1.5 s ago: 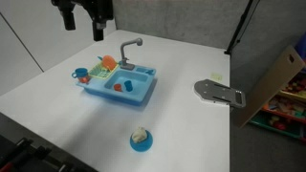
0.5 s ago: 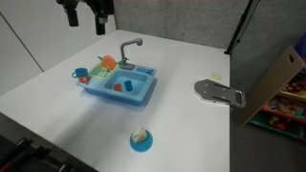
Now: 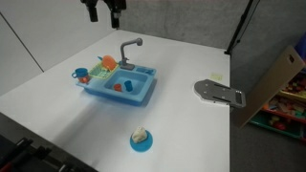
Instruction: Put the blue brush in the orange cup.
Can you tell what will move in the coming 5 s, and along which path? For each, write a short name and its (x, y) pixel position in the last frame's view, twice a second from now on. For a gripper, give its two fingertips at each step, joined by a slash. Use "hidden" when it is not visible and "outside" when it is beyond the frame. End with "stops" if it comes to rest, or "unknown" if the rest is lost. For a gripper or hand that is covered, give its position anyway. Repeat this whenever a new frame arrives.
gripper: (114, 28)/(95, 23) (133, 38)/(119, 32) (145, 52)/(136, 45) (152, 59)/(145, 51) (156, 66)/(150, 58) (157, 70)/(151, 62) (157, 71)/(152, 63) (157, 70)/(152, 62) (156, 74)/(152, 64) (154, 76)/(150, 66) (153, 77)/(149, 68)

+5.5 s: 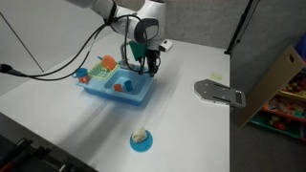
blue brush: (150, 72) (149, 71) (149, 67) (150, 62) (150, 63) (150, 65) (146, 66) (136, 65) (126, 69) (120, 70) (119, 71)
gripper: (152, 76)/(150, 73) (150, 72)/(150, 71) (151, 68)/(150, 67) (152, 61)/(151, 60) (151, 60)/(150, 59) (152, 63)/(152, 62) (152, 60)/(151, 59) (140, 58)/(140, 57) (130, 61)/(129, 60) (123, 64)/(122, 64) (122, 65)/(121, 65)

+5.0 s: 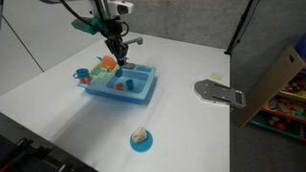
blue brush: (119, 71) (118, 71) (117, 71) (117, 75) (117, 79) (117, 81) (117, 82) (118, 82) stops
gripper: (122, 65)/(121, 65) (121, 66)/(120, 65) (119, 66)/(119, 65) (119, 70)/(118, 70) (119, 74)/(118, 73) (119, 76)/(118, 76) (119, 77)/(119, 77) (120, 77)/(120, 77) (121, 78)/(120, 78) stops

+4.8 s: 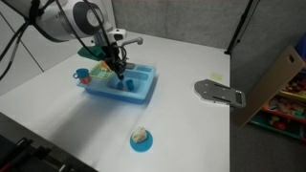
blue brush: (120, 84) (120, 84) (120, 83) (121, 83) (126, 87) (129, 89) stops
gripper: (122, 79)/(121, 79) (123, 78)/(122, 78) (123, 78)/(122, 78) (124, 79)/(121, 78) (127, 79)/(117, 75) (127, 73)/(116, 70) (125, 68)/(114, 65) (119, 55)/(105, 52) (104, 37)/(87, 34) (93, 21)/(73, 19) (92, 18)/(69, 16)

